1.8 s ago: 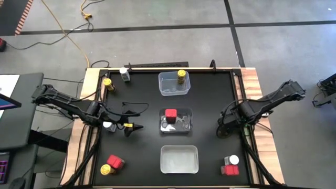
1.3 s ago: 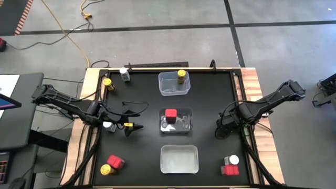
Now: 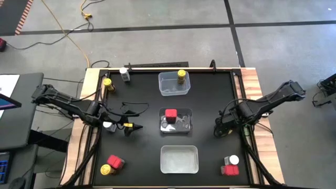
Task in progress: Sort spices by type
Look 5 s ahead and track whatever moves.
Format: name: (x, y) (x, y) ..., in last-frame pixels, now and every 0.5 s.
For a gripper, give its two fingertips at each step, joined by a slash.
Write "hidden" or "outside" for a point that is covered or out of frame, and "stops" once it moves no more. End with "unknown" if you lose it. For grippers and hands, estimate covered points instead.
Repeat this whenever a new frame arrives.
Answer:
yellow-capped spice jar: hidden hidden (198, 110) (188, 104) (188, 104) (188, 104) (188, 104) (188, 104) (189, 103) (196, 98) (201, 93)
robot's right gripper: (223, 131)/(231, 127) (220, 124)/(228, 120) (209, 102)/(215, 98) (209, 97)/(215, 92) (205, 101)/(210, 94) (193, 100)/(202, 93) (187, 104)/(196, 98) (185, 106)/(193, 100) (185, 109)/(191, 104) (193, 98)/(198, 94) (198, 94)/(202, 91)

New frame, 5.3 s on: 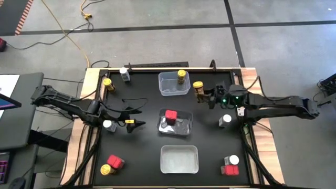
yellow-capped spice jar: (200, 92) (196, 99) (192, 107) (192, 111) (191, 110) (190, 110) (190, 109) stops
robot's left gripper: (143, 112)/(146, 123) (148, 98)/(151, 108) (165, 97)/(166, 110) (188, 96)/(187, 112) (191, 99)/(188, 113) (191, 97)/(189, 111) (191, 97)/(189, 112) (191, 99)/(189, 110) stops
robot's right gripper: (197, 95)/(200, 91) (195, 103)/(195, 98) (191, 113)/(189, 107) (192, 115)/(190, 109) (194, 117)/(191, 111) (193, 116)/(189, 109) (191, 114)/(188, 107) (191, 114)/(188, 108) (191, 115)/(188, 108) (191, 114)/(187, 107) (190, 112)/(187, 104)

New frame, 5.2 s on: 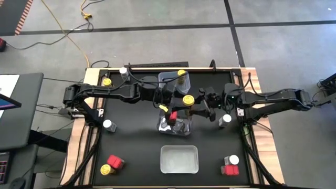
yellow-capped spice jar: (189, 106) (186, 98) (175, 78) (167, 74) (168, 75) (169, 75) (169, 76) (170, 77) stops
robot's left gripper: (191, 98)/(190, 107) (188, 90)/(189, 98) (176, 70)/(179, 77) (169, 68)/(171, 74) (168, 68)/(170, 75) (170, 69)/(172, 76) (170, 70)/(172, 76) (172, 71)/(174, 77) stops
robot's right gripper: (190, 112)/(187, 103) (196, 103)/(195, 95) (201, 100)/(202, 92) (201, 91)/(204, 83) (197, 90)/(201, 86) (194, 91)/(198, 87) (192, 93)/(197, 89) stops

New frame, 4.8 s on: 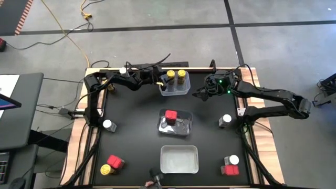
robot's left gripper: (171, 72)/(174, 77) (171, 73)/(174, 79) (171, 72)/(174, 79) (171, 72)/(174, 79) (170, 68)/(174, 76) (165, 63)/(168, 71) (160, 84)/(163, 94) (152, 100)/(152, 110) (140, 109)/(137, 121) (134, 115)/(130, 126) (132, 121)/(126, 132)
robot's right gripper: (192, 94)/(196, 90) (192, 94)/(196, 90) (192, 94)/(196, 90) (192, 94)/(196, 90) (192, 94)/(196, 90) (192, 94)/(196, 90) (191, 87)/(196, 81) (191, 88)/(195, 82) (192, 91)/(198, 85) (205, 104)/(214, 102) (200, 122)/(210, 118)

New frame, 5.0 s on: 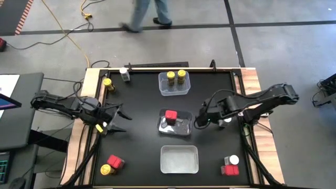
robot's left gripper: (132, 121)/(126, 132) (131, 119)/(127, 130) (133, 112)/(131, 123) (133, 115)/(130, 126) (132, 120)/(128, 130) stops
robot's right gripper: (200, 122)/(210, 118) (196, 128)/(204, 121) (199, 137)/(206, 129) (197, 144)/(205, 138) (199, 151)/(208, 145) (213, 169)/(220, 160) (224, 179)/(222, 165) (228, 178)/(225, 165) (232, 181)/(228, 167) (234, 180)/(230, 166) (234, 178)/(231, 167)

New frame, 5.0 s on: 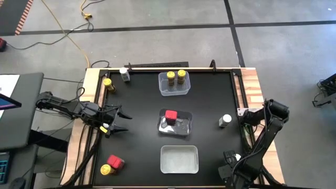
robot's right gripper: (234, 178)/(231, 167) (229, 177)/(226, 167) (219, 170)/(218, 160) (217, 168)/(216, 159) (212, 165)/(213, 155) (209, 154)/(210, 145) (209, 140)/(211, 133) (213, 141)/(214, 134) (209, 147)/(210, 140) (202, 153)/(204, 146) (196, 150)/(200, 145)

